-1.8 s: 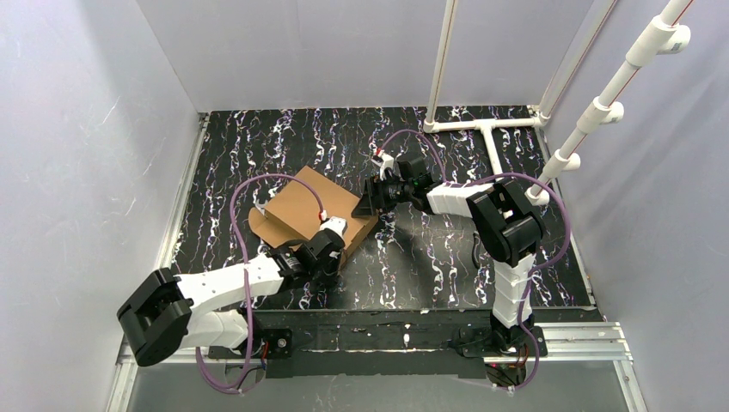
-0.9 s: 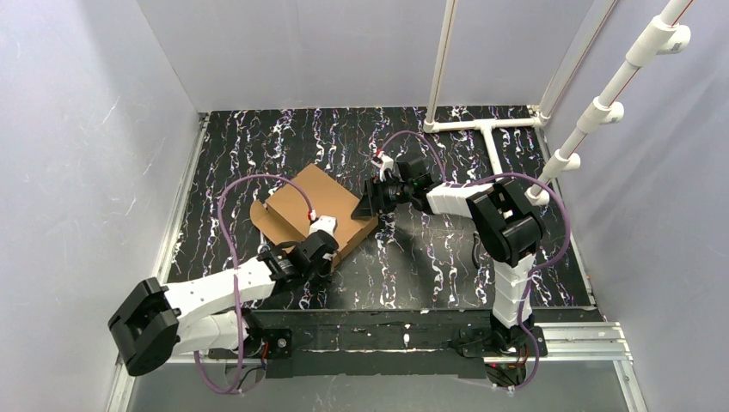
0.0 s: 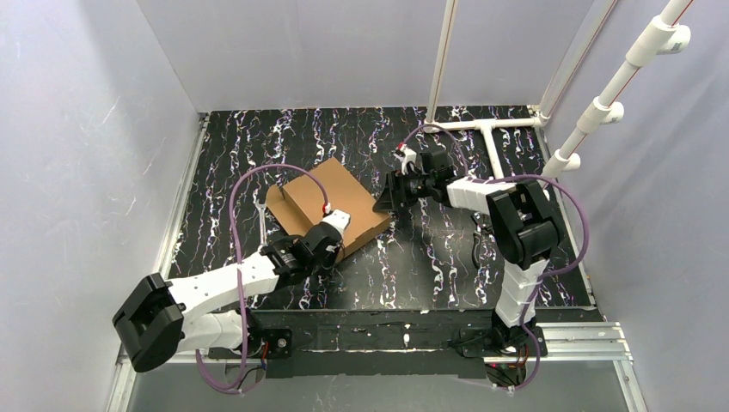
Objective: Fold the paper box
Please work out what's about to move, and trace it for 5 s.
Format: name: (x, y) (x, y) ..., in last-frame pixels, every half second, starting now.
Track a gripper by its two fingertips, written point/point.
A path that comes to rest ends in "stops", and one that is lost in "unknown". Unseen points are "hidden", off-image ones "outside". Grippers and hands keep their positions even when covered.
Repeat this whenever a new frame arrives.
robot's right gripper: (374, 206)/(388, 202) (391, 219)/(391, 192) (382, 239)/(373, 216) (387, 224)/(384, 202) (388, 217)/(390, 199) (389, 209)/(393, 194) (374, 205)/(382, 200) stops

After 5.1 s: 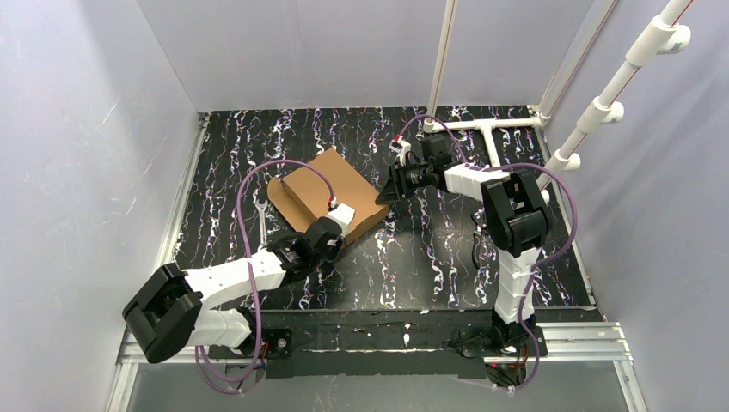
robot's left gripper: (332, 247)/(333, 247) (334, 246)/(335, 247) (332, 244)/(333, 244) (333, 244)/(335, 245) (332, 242)/(333, 243) (334, 240)/(335, 240) (330, 239)/(332, 239) (332, 240)/(333, 240) (333, 238)/(335, 239) (334, 237)/(336, 237) (324, 234)/(326, 234)

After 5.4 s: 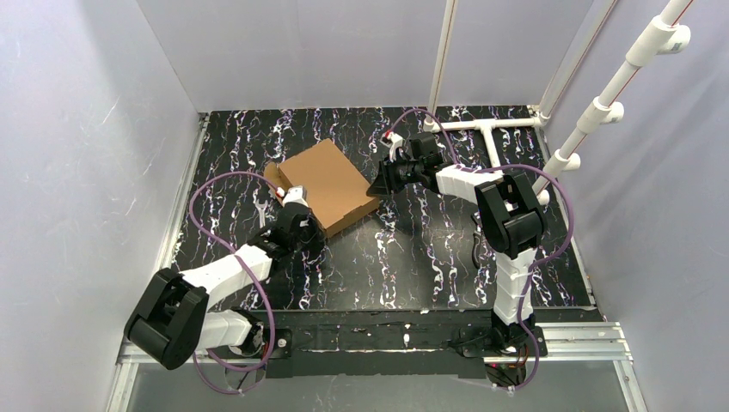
robot's left gripper: (321, 233)/(322, 233) (323, 233)/(324, 233) (322, 230)/(323, 229) (325, 228)/(326, 227) (323, 225)/(324, 225) (318, 227)/(322, 226) (307, 226)/(323, 224) (315, 249)/(331, 254) (314, 237)/(324, 242) (315, 242)/(324, 247) (316, 246)/(320, 249)

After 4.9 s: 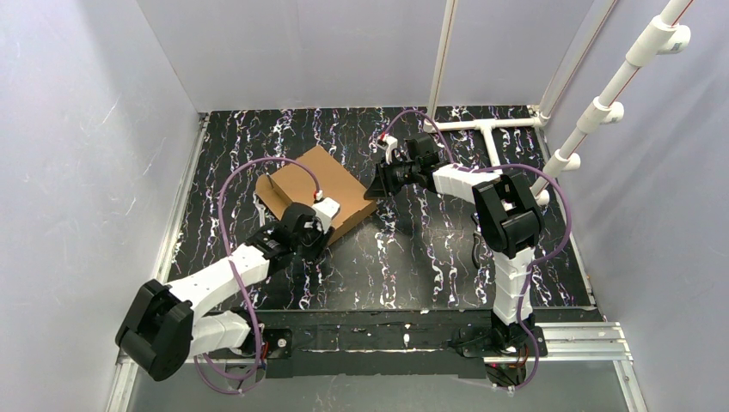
brown cardboard box: (318, 195) (318, 195) (318, 195) (319, 196) (318, 197) (319, 195) (325, 193) (332, 190) stops
robot's left gripper: (314, 241)/(323, 248) (318, 247)/(319, 248) (323, 247)/(324, 248) (325, 245)/(326, 246) (330, 244)/(331, 245) (328, 238)/(329, 238) (336, 236)/(337, 237) (340, 230)/(341, 231) stops
robot's right gripper: (366, 197)/(369, 194) (366, 197)/(369, 194) (367, 196)/(370, 193) (367, 195)/(371, 192) (367, 192)/(371, 190) (367, 189)/(371, 187) (370, 187)/(375, 184) (379, 192)/(391, 183) (383, 204)/(394, 189) (397, 211)/(402, 189) (393, 218)/(383, 192)

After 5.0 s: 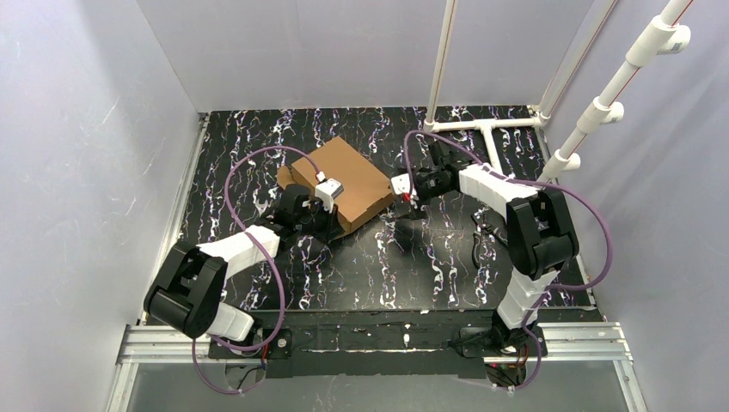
robot's left gripper: (343, 230)/(344, 231) (346, 229)/(347, 230) (347, 230)/(348, 231) (343, 227)/(344, 228) (355, 229)/(356, 230) (354, 230)/(365, 235) (289, 201)/(318, 198) (272, 230)/(293, 210) (293, 243)/(308, 217) (311, 228)/(323, 204) (324, 215)/(329, 203)
robot's right gripper: (397, 217)/(389, 189) (383, 210)/(378, 193) (377, 200)/(375, 193) (372, 200)/(371, 194) (372, 196)/(371, 191) (375, 210)/(372, 194) (387, 230)/(381, 204) (380, 193)/(389, 175) (368, 176)/(382, 168) (365, 174)/(378, 169) (373, 190)/(381, 187)

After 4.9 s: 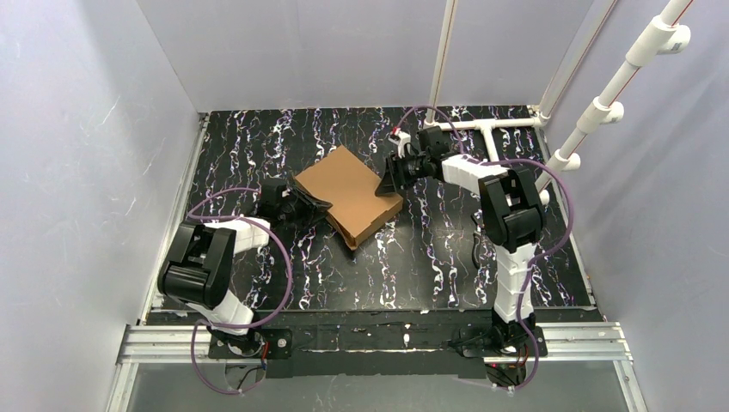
brown cardboard box: (347, 197) (347, 199) (345, 209) (343, 209) (342, 210) (342, 211) stops
robot's left gripper: (328, 212)/(331, 205) (325, 217)/(332, 205) (321, 235)/(336, 227) (337, 256)/(355, 266) (338, 249)/(353, 262) (341, 254)/(353, 265) (345, 261)/(352, 267) (350, 263)/(352, 264) (353, 261)/(354, 261) stops

